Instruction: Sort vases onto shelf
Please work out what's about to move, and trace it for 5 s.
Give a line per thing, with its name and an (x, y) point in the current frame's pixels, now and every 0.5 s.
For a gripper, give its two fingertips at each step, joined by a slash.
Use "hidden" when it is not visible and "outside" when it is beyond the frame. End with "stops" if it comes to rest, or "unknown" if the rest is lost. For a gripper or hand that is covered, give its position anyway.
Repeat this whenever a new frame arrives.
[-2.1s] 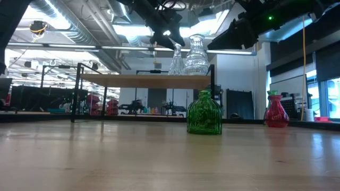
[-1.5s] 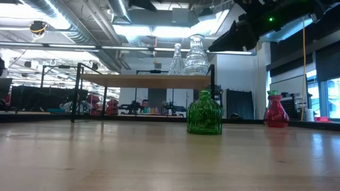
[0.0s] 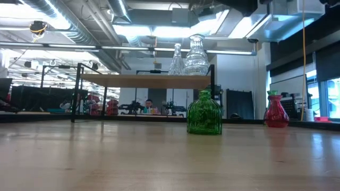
tall slim clear glass vase: hidden hidden hidden hidden hidden hidden hidden (78, 48) (121, 34) (158, 32) (165, 40)
robot's left gripper: outside outside outside outside outside outside outside (52, 34)/(45, 20) (130, 11)/outside (158, 17)/(162, 11) (158, 25)/(162, 20)
robot's right gripper: outside outside/(208, 6) outside/(208, 8) outside/(208, 12) outside/(208, 13) outside/(208, 13) outside/(208, 13) outside/(208, 12) outside/(209, 13) outside/(209, 15) outside/(208, 10)

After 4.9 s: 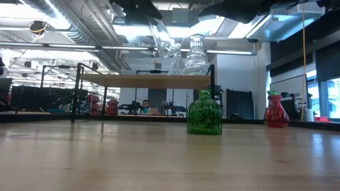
tall slim clear glass vase: (164, 38) (170, 50) (174, 57) stops
robot's left gripper: (158, 25)/(161, 19) (168, 38)/(172, 34) (173, 48)/(178, 45) (174, 50)/(178, 47) (174, 50)/(179, 47) (174, 50)/(179, 47) (175, 49)/(180, 45) (174, 49)/(180, 46) (173, 50)/(180, 46) (173, 44)/(181, 38) (163, 29)/(170, 21)
robot's right gripper: outside/(208, 11) (208, 1)/(210, 14) (209, 6)/(210, 16) (205, 15)/(208, 23) stops

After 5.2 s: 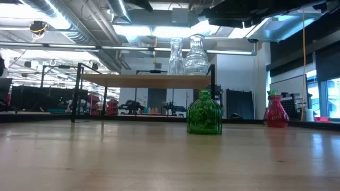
robot's left gripper: (152, 11)/(158, 0) outside outside outside outside outside outside outside outside outside outside
robot's right gripper: (206, 16)/(208, 23) (206, 20)/(209, 26) (207, 13)/(206, 21) outside outside outside outside outside outside stops

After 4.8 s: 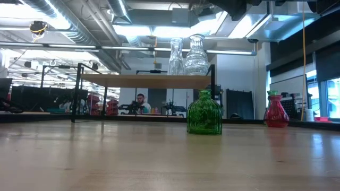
bulbous faceted clear glass vase: hidden (45, 73) (101, 79) (134, 86) (133, 93) (131, 101) stops
robot's left gripper: outside (53, 54)/(46, 49) (127, 63)/(127, 57) (131, 81)/(131, 77) (135, 84)/(136, 79) (135, 81)/(136, 75) (130, 47)/(129, 37) (116, 67)/(111, 55) (114, 83)/(112, 77) (123, 79)/(121, 70) (134, 88)/(134, 80)
robot's right gripper: outside outside outside outside outside outside outside outside stops

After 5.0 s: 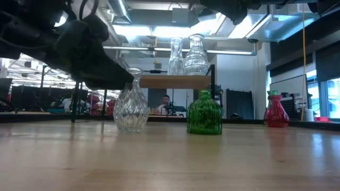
bulbous faceted clear glass vase: (131, 101) (131, 99) (140, 72) (159, 35) (168, 43) (171, 52) (173, 57) stops
robot's left gripper: (134, 88)/(134, 80) (145, 85)/(146, 80) (150, 65)/(151, 60) (166, 15)/(170, 9) (171, 40)/(175, 37) (172, 44)/(177, 41) (174, 51)/(179, 49) (176, 51)/(181, 48) stops
robot's right gripper: outside/(200, 1) outside/(200, 1) outside/(200, 2) outside/(200, 3) outside/(200, 7) outside/(199, 10) stops

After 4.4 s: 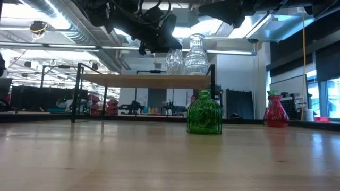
robot's left gripper: (176, 50)/(181, 48) (176, 51)/(182, 47) (175, 51)/(181, 47) (174, 49)/(184, 43) (173, 36)/(183, 28) (145, 49)/(155, 47) (151, 64)/(161, 64) (154, 62)/(164, 60) (154, 66)/(163, 65) (158, 69)/(167, 68) (156, 60)/(164, 58)

